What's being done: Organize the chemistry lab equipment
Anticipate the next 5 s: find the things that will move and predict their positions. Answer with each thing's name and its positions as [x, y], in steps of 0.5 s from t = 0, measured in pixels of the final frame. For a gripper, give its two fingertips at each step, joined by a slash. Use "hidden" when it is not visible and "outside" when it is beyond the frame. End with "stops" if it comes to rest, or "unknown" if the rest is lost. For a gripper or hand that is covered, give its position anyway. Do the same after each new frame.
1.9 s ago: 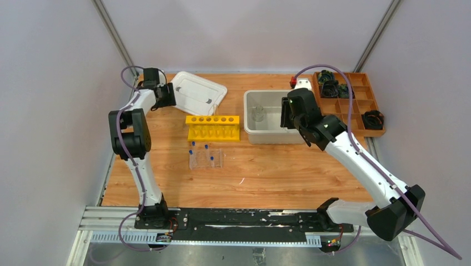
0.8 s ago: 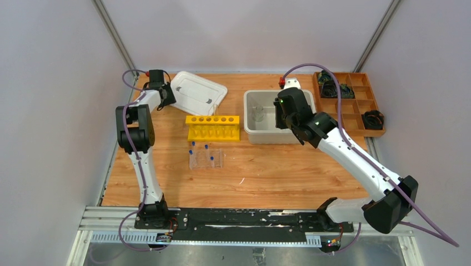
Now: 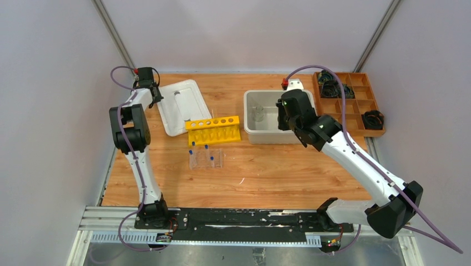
white plastic lid: [183, 107] [183, 107] [183, 107] [183, 109] [183, 107] [181, 85] [195, 73] [206, 61] [203, 55] [206, 56] [209, 57]
robot's left gripper: [155, 101]/[156, 100] [155, 110]/[163, 108] [157, 116]/[161, 115] [160, 115]/[163, 114] [160, 107]/[160, 107] [161, 80]/[161, 80] [174, 63]/[174, 63] [182, 47]/[182, 47] [194, 41]/[195, 42] [208, 49]/[208, 49] [213, 55]/[213, 55]
robot's right gripper: [279, 118]/[282, 118] [280, 121]/[283, 121] [281, 122]/[284, 122] [284, 121]/[285, 120] [285, 121]/[286, 121] [284, 124]/[285, 124] [283, 125]/[285, 125] [266, 109]/[281, 110] [258, 82]/[268, 90] [268, 78]/[268, 95] [267, 59]/[261, 79]

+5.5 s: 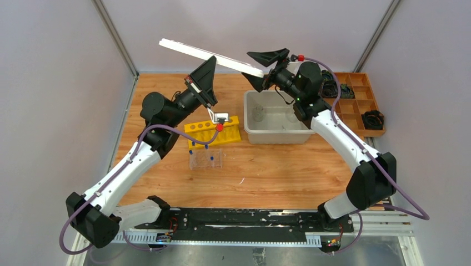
white plastic lid: [212, 58] [244, 50] [272, 70] [282, 99] [281, 106] [283, 109] [286, 112] [285, 113] [283, 113] stops
robot's left gripper: [215, 58]/[215, 58] [224, 70]/[222, 73] [216, 75]/[211, 95] [211, 82]/[222, 105] [219, 92]/[231, 111] [226, 95]/[236, 112] [228, 97]/[238, 113] [230, 98]/[240, 114] [235, 97]/[248, 113] stops
robot's right gripper: [248, 53]/[243, 71] [260, 50]/[259, 53] [312, 68]/[311, 71] [305, 99]/[305, 101] [302, 106]/[302, 108] [304, 104]/[309, 113] [307, 104]/[318, 115] [310, 112]/[324, 121] [307, 113]/[320, 121] [304, 108]/[317, 116] [303, 104]/[315, 110]

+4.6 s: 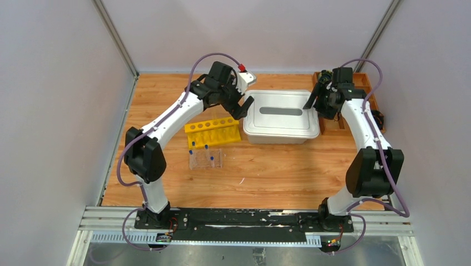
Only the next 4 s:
robot's left gripper: [235, 100]/[247, 115] [237, 98]/[250, 112] [236, 97]/[249, 111] [235, 95]/[248, 109] [209, 73]/[226, 87] [147, 120]/[169, 126] [161, 139]/[180, 142] [162, 131]/[181, 134] [164, 127]/[183, 129]
robot's right gripper: [304, 108]/[317, 115] [303, 104]/[315, 109] [302, 100]/[314, 105] [302, 100]/[315, 104] [308, 84]/[329, 91] [308, 131]/[331, 135] [315, 142]/[337, 147] [320, 142]/[341, 148] [314, 134]/[335, 137]

